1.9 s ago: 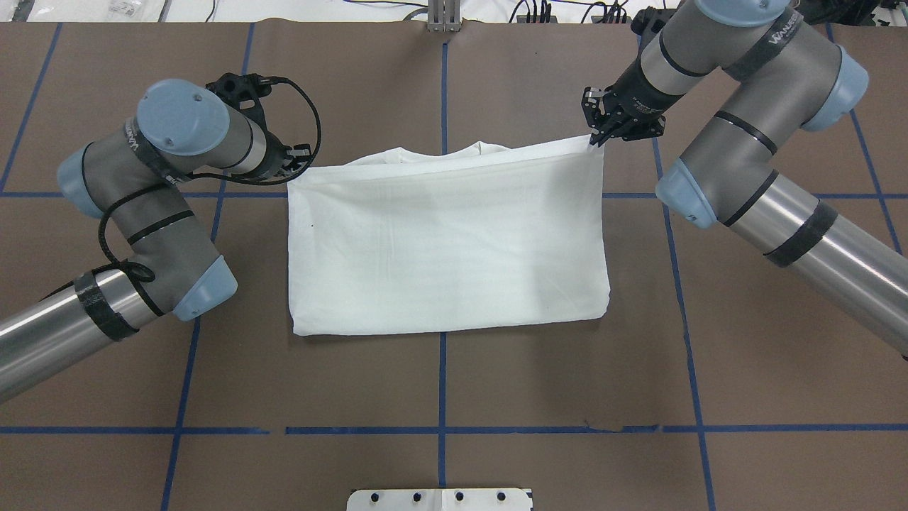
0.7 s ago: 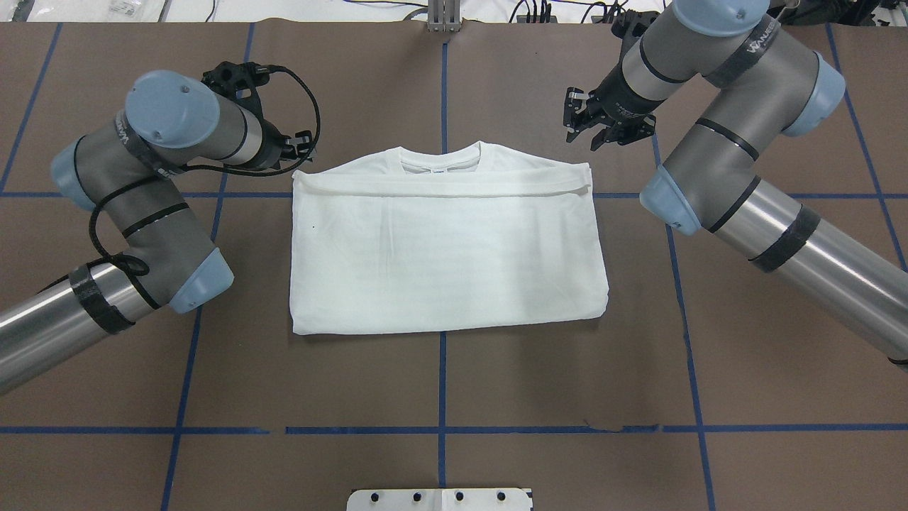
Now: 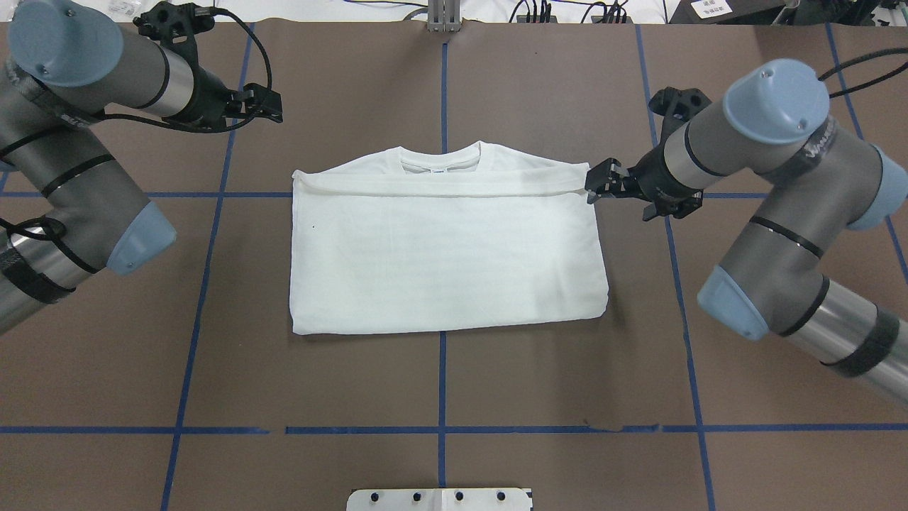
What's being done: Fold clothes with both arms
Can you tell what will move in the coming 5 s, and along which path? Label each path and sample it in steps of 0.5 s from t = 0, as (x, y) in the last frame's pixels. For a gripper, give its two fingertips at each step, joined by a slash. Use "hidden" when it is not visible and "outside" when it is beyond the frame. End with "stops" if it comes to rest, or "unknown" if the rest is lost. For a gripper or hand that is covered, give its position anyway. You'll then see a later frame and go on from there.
white T-shirt: (448, 243) (448, 243) (448, 243) (448, 243) (458, 247) (498, 275) (543, 319) (579, 374) (583, 382) stops
robot's left gripper: (227, 124)/(279, 117) (230, 122)/(281, 114) (231, 122)/(282, 115) (230, 123)/(281, 115) (229, 123)/(281, 116) (228, 124)/(280, 117) (228, 125)/(280, 117) (229, 125)/(280, 117) (240, 132)/(291, 125) (309, 215)/(359, 199) (356, 317)/(407, 294)
robot's right gripper: (591, 202)/(642, 218) (574, 277)/(625, 289) (569, 299)/(615, 309) (580, 302)/(601, 307) (604, 307)/(606, 307) (647, 329)/(648, 330) (693, 429)/(694, 429) outside (641, 500)/(696, 506) (629, 323)/(686, 341) (627, 256)/(681, 276)

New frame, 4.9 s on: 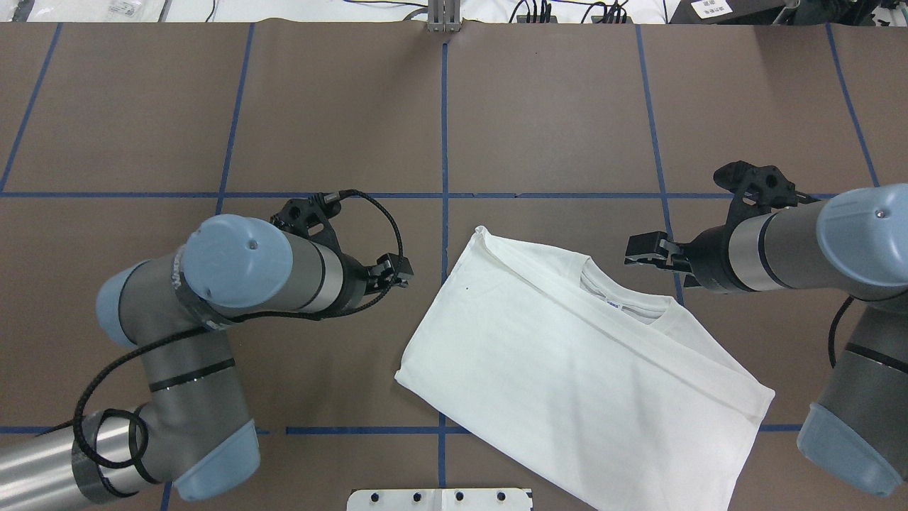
white T-shirt: (583, 382) (583, 382) (583, 382) (583, 382) (583, 382) (578, 377) (570, 370) (562, 363) (530, 342) (481, 292) (459, 258)
robot's left gripper: (352, 302)/(403, 280) (371, 371)/(421, 348) (385, 377)/(431, 353) (390, 369)/(425, 351) (390, 370)/(423, 353) (399, 369)/(422, 357) (405, 362)/(406, 362) (385, 309)/(386, 309) (343, 220)/(343, 220) (346, 156)/(346, 156) (362, 108)/(362, 108)
robot's right gripper: (629, 261)/(683, 281) (624, 251)/(678, 271) (624, 251)/(678, 271) (624, 251)/(677, 271) (621, 249)/(675, 270) (623, 245)/(677, 266) (623, 244)/(677, 265) stops

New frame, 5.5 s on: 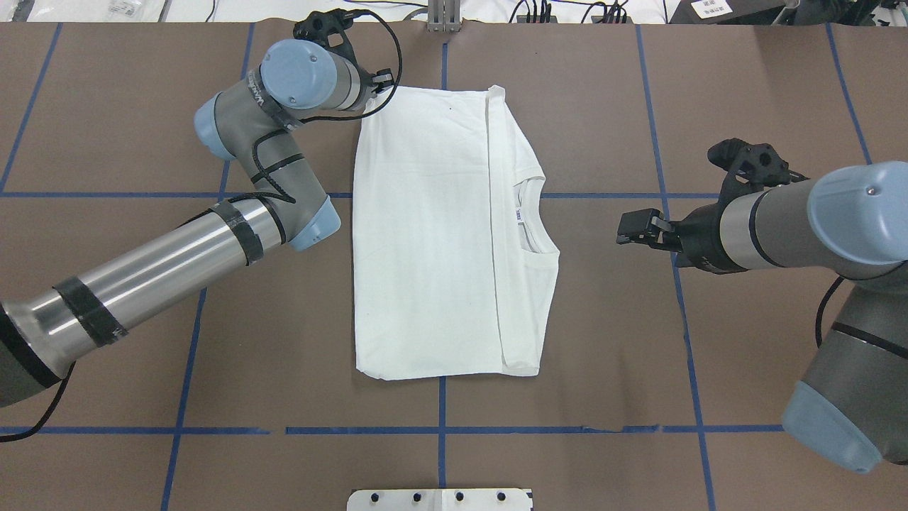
robot's left gripper: (372, 87)/(374, 86) (341, 70)/(380, 63) (304, 94)/(350, 90) (282, 103)/(331, 102) (277, 105)/(326, 105) stops
robot's right gripper: (621, 237)/(674, 259) (600, 235)/(654, 255) (550, 262)/(608, 269) (499, 315)/(555, 311) (485, 337)/(539, 328) (494, 347)/(547, 335) (498, 349)/(551, 337) (501, 350)/(553, 338) (500, 352)/(552, 339) (501, 354)/(553, 341) (511, 353)/(564, 340)

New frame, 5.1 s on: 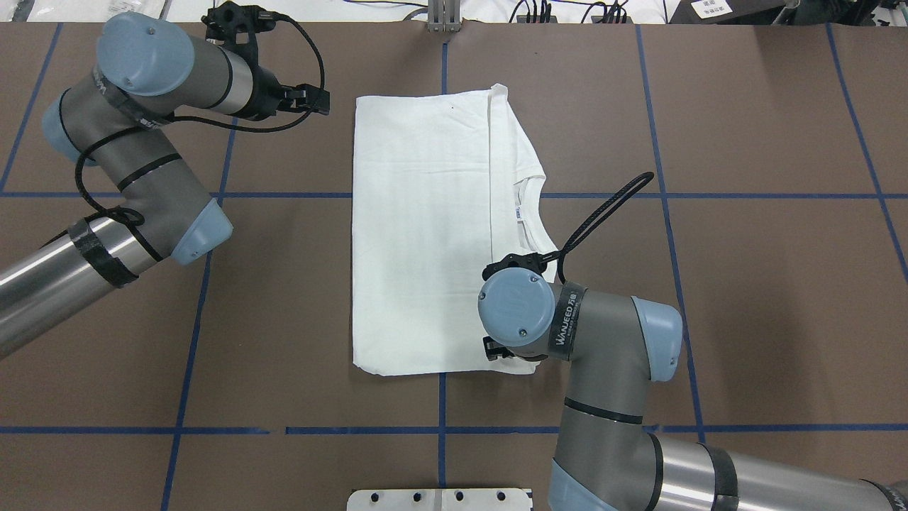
robot's right gripper: (513, 352)/(566, 339) (545, 347)/(598, 334) (553, 345)/(608, 332) (530, 332)/(585, 319) (502, 294)/(554, 281) (492, 283)/(543, 269) (500, 286)/(550, 273) (513, 285)/(563, 272) (553, 280)/(604, 266) (541, 269)/(593, 255) (498, 257)/(549, 243)

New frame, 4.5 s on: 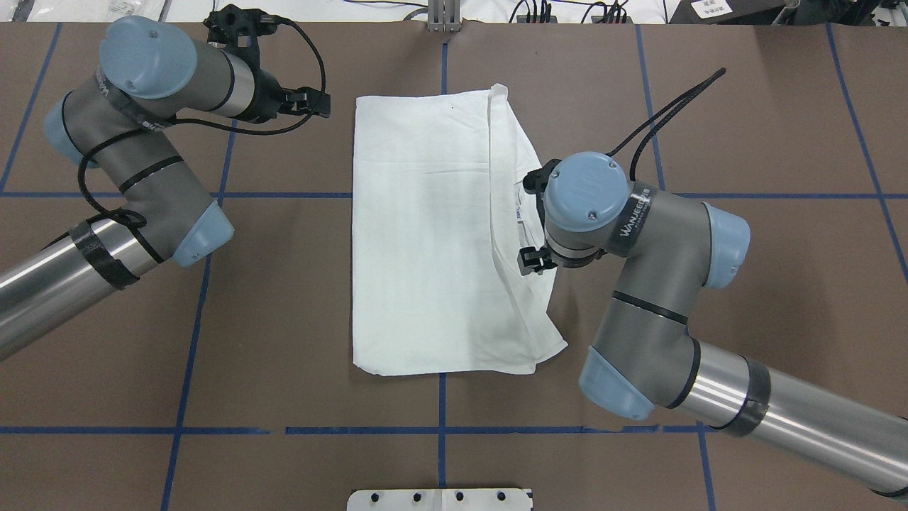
robot's left gripper: (277, 111)/(326, 111) (276, 112)/(324, 112) (275, 113)/(323, 113) (276, 112)/(324, 112) (276, 113)/(324, 112) (276, 113)/(325, 113) (277, 112)/(326, 112) (278, 112)/(326, 112) (284, 122)/(332, 119) (279, 201)/(325, 187) (297, 309)/(344, 288)
robot's right gripper: (540, 269)/(592, 254) (498, 257)/(549, 243) (499, 262)/(549, 249) (498, 266)/(548, 252) (504, 269)/(553, 255) (511, 271)/(560, 257) (535, 270)/(584, 257) (562, 267)/(613, 254) (552, 255)/(607, 243) (552, 259)/(611, 256) (547, 261)/(608, 261)

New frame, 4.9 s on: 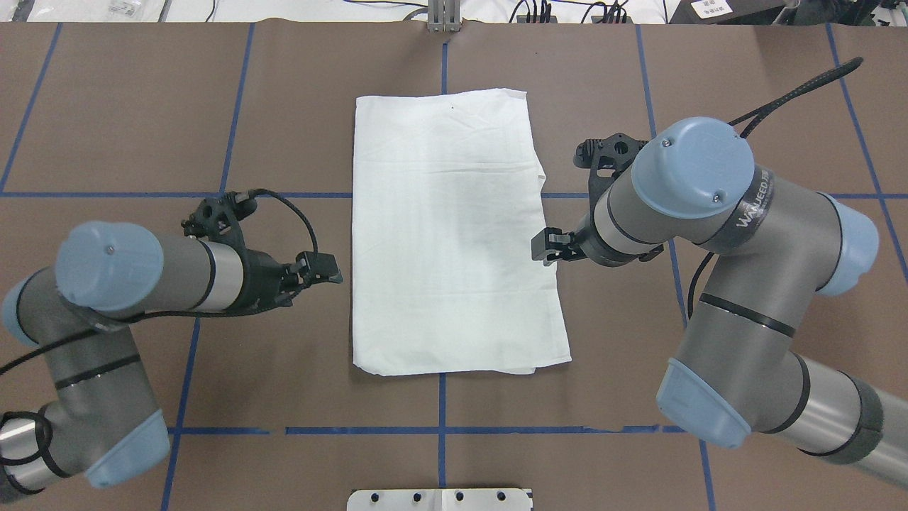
robot's left gripper: (291, 293)/(338, 273) (321, 369)/(367, 346) (337, 376)/(383, 353) (347, 374)/(393, 353) (354, 373)/(388, 357) (362, 368)/(383, 358) (358, 361)/(381, 351) (361, 359)/(379, 351) (370, 351)/(371, 351) stops
robot's right gripper: (548, 260)/(608, 260) (544, 264)/(604, 264) (540, 265)/(601, 266) (539, 265)/(599, 266) (538, 266)/(599, 266) (538, 266)/(599, 266) (540, 267)/(600, 267) (540, 267)/(600, 267) (532, 275)/(593, 280) (513, 308)/(571, 328) (505, 315)/(555, 346)

